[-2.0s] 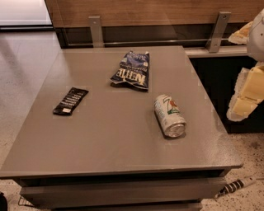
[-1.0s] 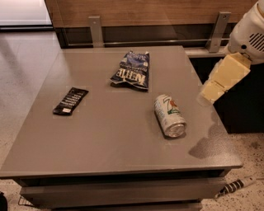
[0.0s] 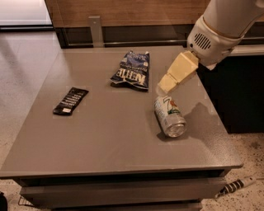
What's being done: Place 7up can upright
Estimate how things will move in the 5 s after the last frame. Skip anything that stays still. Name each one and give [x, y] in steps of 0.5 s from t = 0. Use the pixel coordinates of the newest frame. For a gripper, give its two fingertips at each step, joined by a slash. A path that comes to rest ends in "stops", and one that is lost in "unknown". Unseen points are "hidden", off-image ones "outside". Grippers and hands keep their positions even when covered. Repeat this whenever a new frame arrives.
robot gripper with yellow fingers: [160, 92]/[211, 68] [162, 92]/[214, 71] [164, 93]/[217, 75] [165, 95]/[220, 80] [163, 102]/[222, 87] [154, 104]/[214, 91] [150, 108]/[210, 95] [147, 111]/[205, 100] [143, 116]/[196, 106] [155, 116]/[189, 106] [158, 115]/[186, 106]

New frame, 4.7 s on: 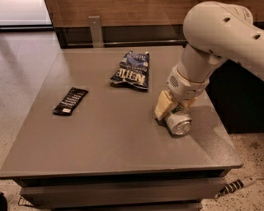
white 7up can: [174, 115] [174, 114] [174, 113] [179, 108] [195, 94] [198, 81] [194, 75] [187, 79] [183, 84] [182, 83] [176, 87]
robot gripper with yellow fingers: [158, 116]/[186, 106] [158, 115]/[186, 106] [158, 115]/[186, 106] [163, 109]/[189, 99] [178, 93]/[197, 81] [181, 81]/[197, 70] [177, 75]/[192, 65] [172, 79]/[187, 68] [168, 85]/[184, 73] [167, 85]/[183, 72] [161, 89]/[179, 76]

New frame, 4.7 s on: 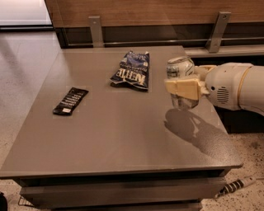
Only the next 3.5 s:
white 7up can: [182, 83] [173, 89] [164, 95] [158, 102] [157, 108] [158, 113] stops
robot gripper with yellow fingers: [167, 85]/[183, 72] [158, 91]/[177, 78] [150, 98]/[171, 84] [144, 104]/[166, 91] [143, 111]/[165, 97] [143, 116]/[166, 102] stops

